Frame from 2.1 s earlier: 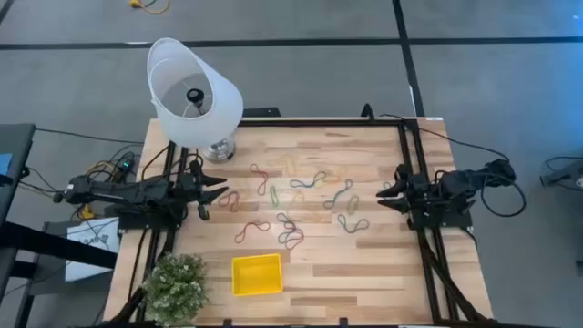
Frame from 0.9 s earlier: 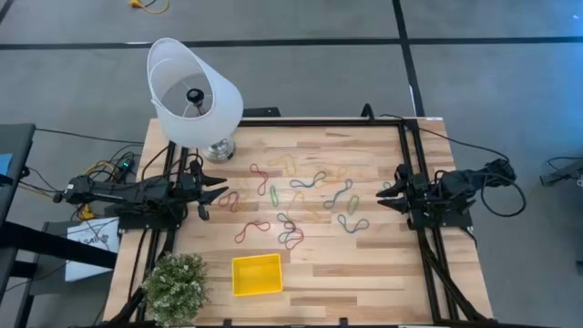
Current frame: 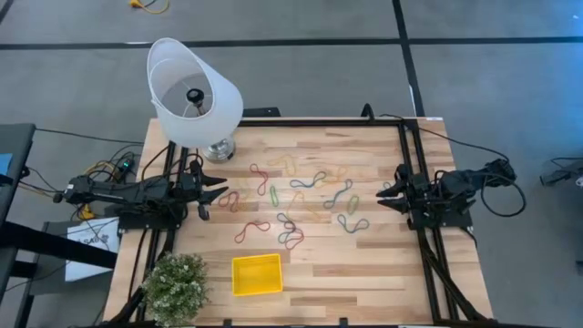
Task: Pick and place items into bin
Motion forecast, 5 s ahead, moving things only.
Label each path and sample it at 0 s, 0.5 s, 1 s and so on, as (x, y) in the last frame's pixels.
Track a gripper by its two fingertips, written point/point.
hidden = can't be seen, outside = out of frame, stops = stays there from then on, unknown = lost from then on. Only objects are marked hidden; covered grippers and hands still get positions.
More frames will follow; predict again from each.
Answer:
robot's left gripper: (228, 181)/(229, 188) (228, 181)/(229, 188) (228, 181)/(229, 188) (227, 180)/(229, 187) (228, 185)/(228, 191) (216, 170)/(218, 176) (225, 193)/(227, 198) (229, 194)/(232, 199) (231, 190)/(234, 194) (231, 192)/(232, 193) (242, 196)/(242, 196)

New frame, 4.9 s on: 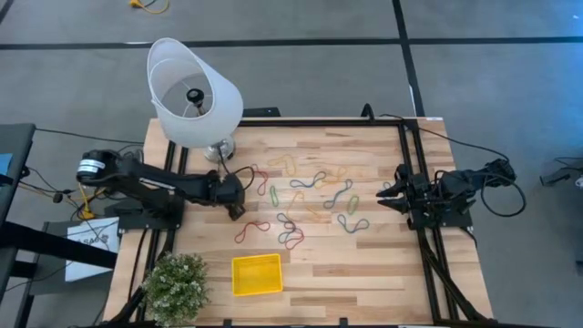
red rubber band: hidden (246, 236) (251, 268) (249, 274) stops
robot's left gripper: (237, 194)/(237, 194) (249, 234)/(249, 234) (246, 269)/(246, 269) (249, 278)/(249, 278) (248, 270)/(248, 274) (237, 243)/(237, 246) (229, 217)/(229, 220) (245, 217)/(245, 220) (247, 221)/(248, 224) stops
robot's right gripper: (377, 201)/(376, 196) (377, 201)/(376, 196) (377, 201)/(376, 196) (377, 201)/(376, 196) (377, 201)/(376, 196) (377, 201)/(376, 196) (377, 201)/(376, 196) (385, 192)/(384, 185) (356, 192)/(356, 186) (349, 185)/(350, 180) (346, 185)/(348, 180)

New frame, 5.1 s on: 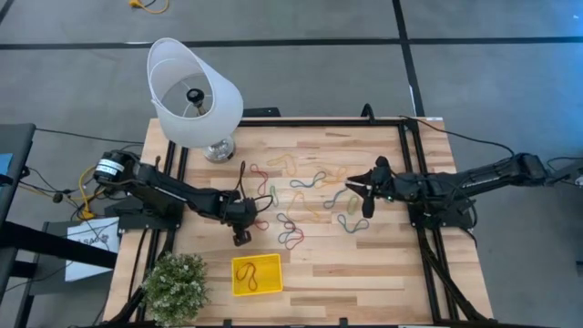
red rubber band: (251, 230) (252, 238) (252, 251) (252, 271) (254, 279) stops
robot's left gripper: (247, 222)/(247, 224) (245, 231)/(245, 231) (246, 251)/(246, 251) (246, 273)/(246, 273) (248, 269)/(248, 272) (255, 255)/(254, 260) (229, 189)/(230, 194) (243, 187)/(244, 191) (257, 179)/(258, 183) (261, 174)/(263, 177) (262, 176)/(262, 176)
robot's right gripper: (345, 183)/(347, 178) (339, 180)/(341, 175) (334, 185)/(337, 180) (333, 183)/(335, 178) (332, 182)/(334, 177) (329, 177)/(331, 173) (307, 180)/(309, 175) (299, 186)/(300, 181) stops

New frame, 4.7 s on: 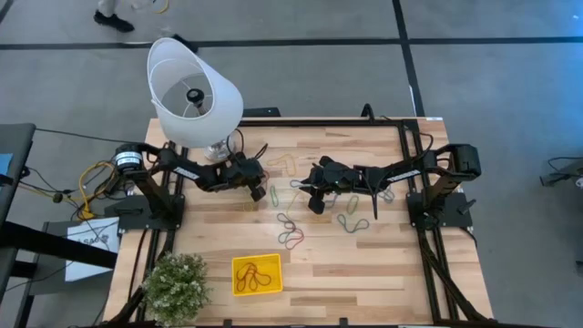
robot's left gripper: (261, 172)/(263, 175) (263, 175)/(263, 175) (266, 177)/(266, 177) (263, 178)/(267, 184) (263, 180)/(266, 183) (272, 182)/(272, 182) (268, 180)/(268, 180) (261, 180)/(263, 187) (262, 185)/(264, 193) (260, 187)/(262, 194) (264, 190)/(264, 191)

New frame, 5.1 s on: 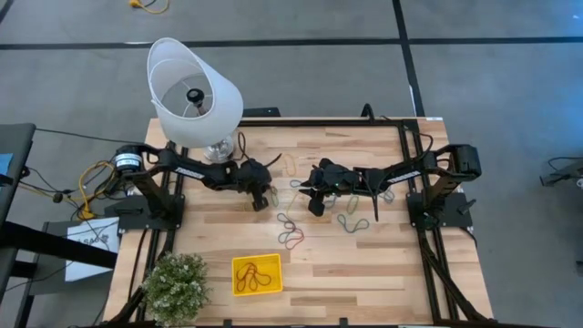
red rubber band: (267, 182) (265, 179) (256, 214) (250, 262) (255, 269) (261, 270) stops
robot's left gripper: (264, 190)/(264, 190) (261, 174)/(261, 174) (259, 201)/(259, 201) (247, 257)/(247, 257) (252, 267)/(252, 268) (255, 260)/(254, 266) (263, 251)/(261, 257) (244, 199)/(244, 205) (247, 186)/(247, 193) stops
robot's right gripper: (299, 190)/(301, 185) (299, 190)/(301, 185) (299, 190)/(301, 185) (299, 190)/(301, 185) (299, 190)/(301, 185) (299, 190)/(300, 185) (300, 194)/(301, 189) (329, 181)/(330, 176) (323, 209)/(322, 204) (296, 225)/(297, 219) (300, 233)/(300, 227)

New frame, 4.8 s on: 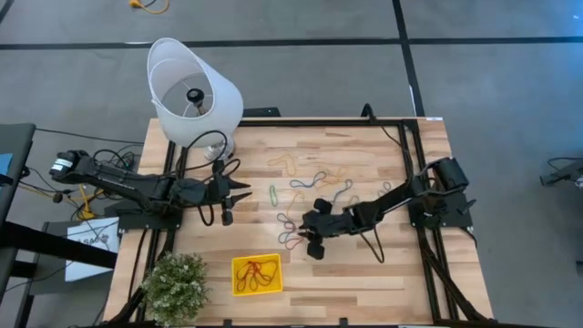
red rubber band: (293, 236) (294, 236) (294, 237) (290, 246) (276, 265) (261, 274) stops
robot's right gripper: (298, 234)/(299, 229) (300, 231)/(301, 226) (299, 229)/(299, 228) (290, 236)/(290, 236) (272, 264)/(272, 264) (259, 271)/(259, 269) (266, 258)/(264, 251) (305, 200)/(305, 193) (326, 171)/(328, 166) (330, 188)/(331, 182) (333, 187)/(333, 182)

